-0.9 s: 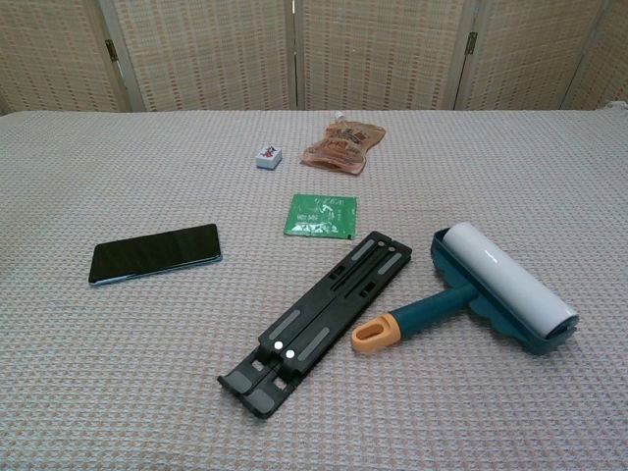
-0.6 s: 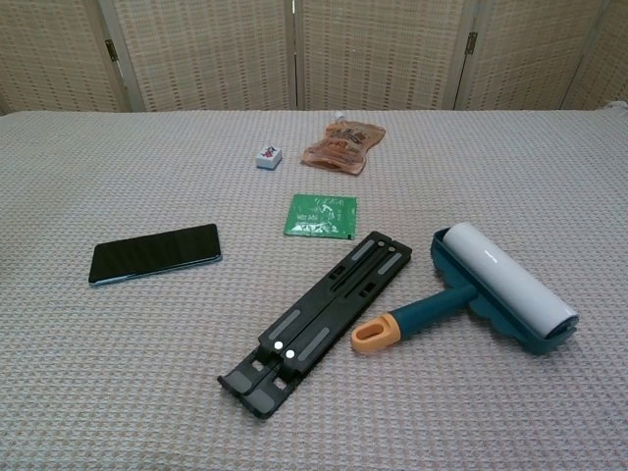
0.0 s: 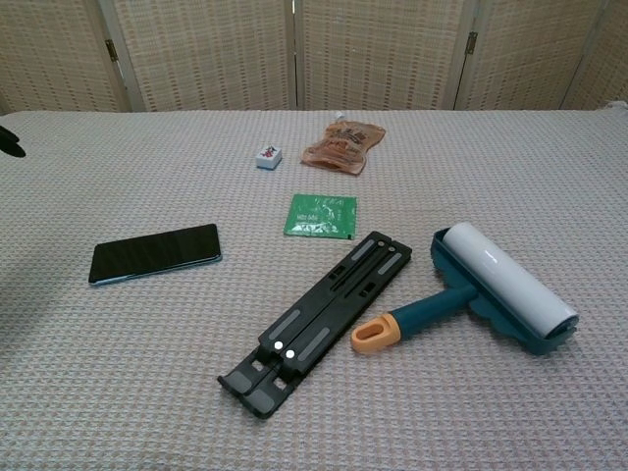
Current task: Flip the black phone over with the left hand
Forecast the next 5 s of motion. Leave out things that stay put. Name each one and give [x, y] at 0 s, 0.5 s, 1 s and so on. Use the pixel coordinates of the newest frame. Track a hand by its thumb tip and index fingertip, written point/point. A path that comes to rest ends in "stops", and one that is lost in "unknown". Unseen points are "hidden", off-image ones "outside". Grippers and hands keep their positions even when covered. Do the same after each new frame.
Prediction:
black phone with teal back: [156, 253] [156, 253] [156, 253] [155, 251] [156, 245] [157, 242] [157, 242] [158, 242] [158, 242] [156, 240] [151, 228]
left robot hand: [0, 231]/[24, 155] [87, 272]/[132, 198] [118, 289]/[158, 221] [118, 283]/[151, 219] [114, 265]/[143, 201] [117, 260]/[148, 200] [126, 263]/[159, 212] [132, 262]/[161, 219] [134, 261]/[160, 224] [139, 254]/[161, 228] [136, 240]/[150, 214]

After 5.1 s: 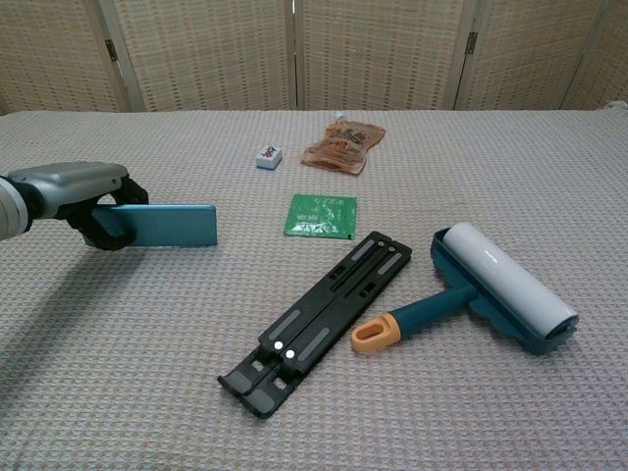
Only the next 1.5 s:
left robot hand: [134, 236]/[147, 210] [120, 201]/[144, 159] [80, 154]/[98, 97] outside

